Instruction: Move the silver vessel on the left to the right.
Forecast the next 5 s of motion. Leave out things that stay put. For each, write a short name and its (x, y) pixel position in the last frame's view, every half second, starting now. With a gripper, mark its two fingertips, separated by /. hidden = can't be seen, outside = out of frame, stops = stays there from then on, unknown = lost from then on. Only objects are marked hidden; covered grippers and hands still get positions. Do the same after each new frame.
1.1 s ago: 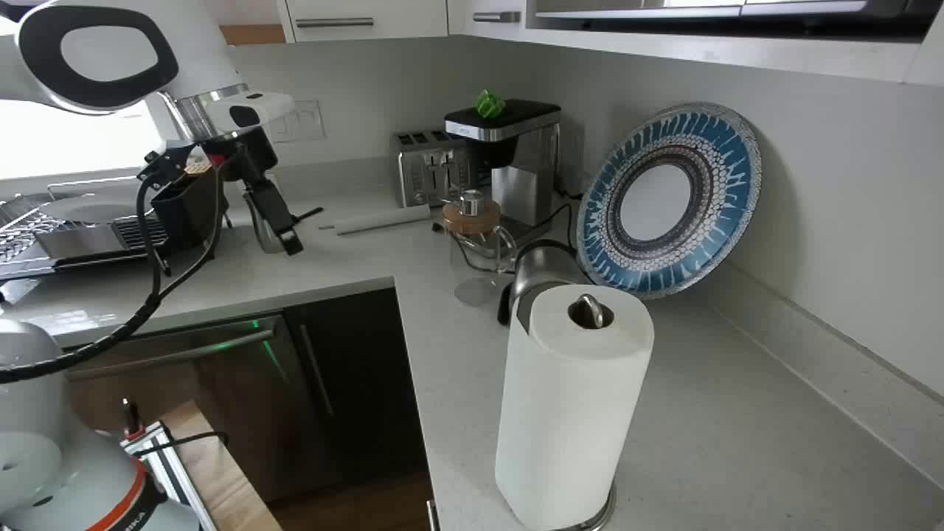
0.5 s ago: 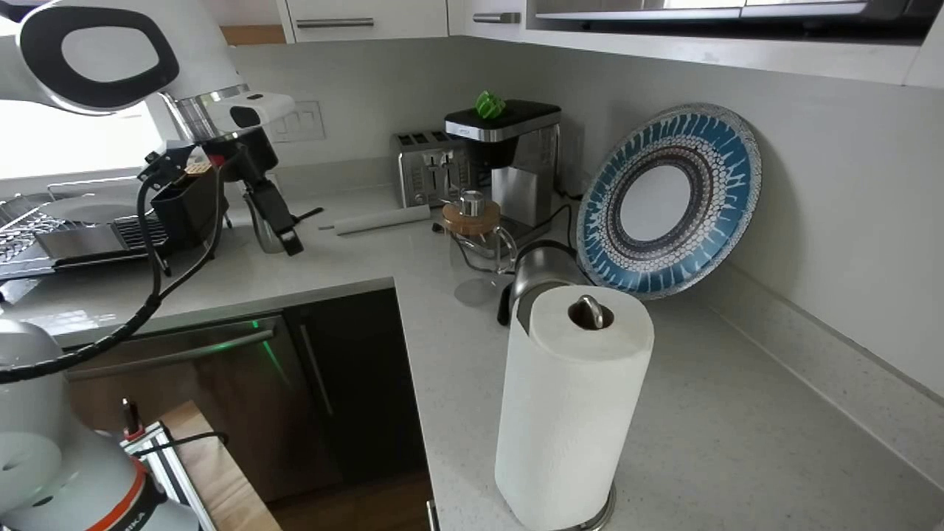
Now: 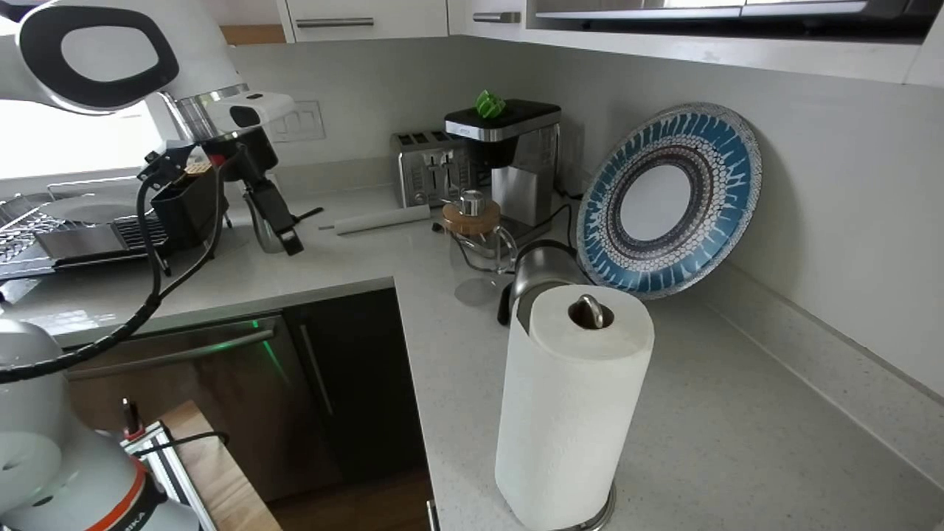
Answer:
gripper: (300, 253)/(287, 237) (300, 253)/(287, 237) (300, 253)/(287, 237) (300, 253)/(287, 237) (300, 253)/(287, 237) (310, 229)/(291, 215) (302, 198)/(274, 184) (306, 195)/(277, 182) (291, 193)/(262, 181) (284, 195)/(256, 184) (283, 199)/(271, 195)

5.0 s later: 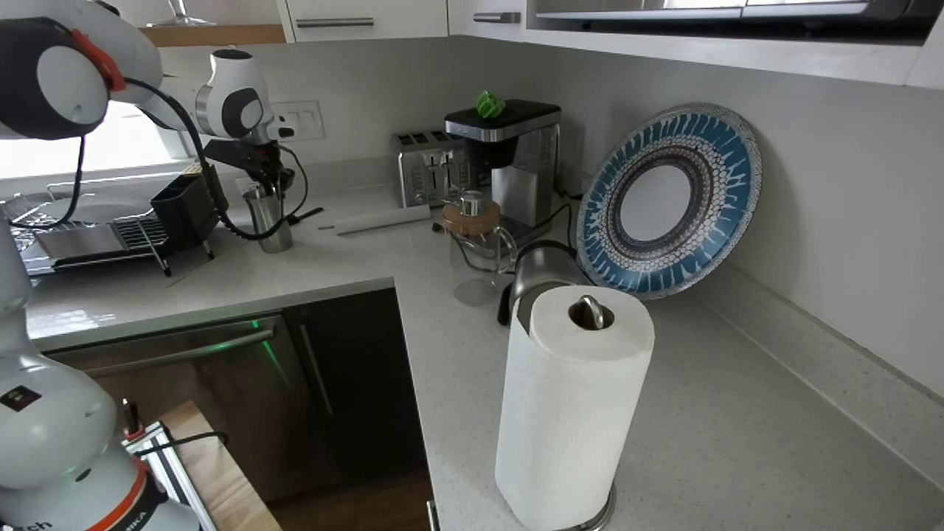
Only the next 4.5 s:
silver metal vessel: (268, 220) (271, 218) (308, 196) (330, 204) (351, 211) (373, 218) (395, 226) (415, 231) (424, 233) (426, 236)
gripper: (283, 199)/(271, 195) (276, 202)/(275, 202) (311, 179)/(310, 179) (328, 183)/(327, 183) (349, 194)/(348, 193) (387, 204)/(387, 203) (394, 209)/(394, 208) (411, 215)/(411, 214) (422, 218)/(422, 218) (422, 213)/(425, 200)

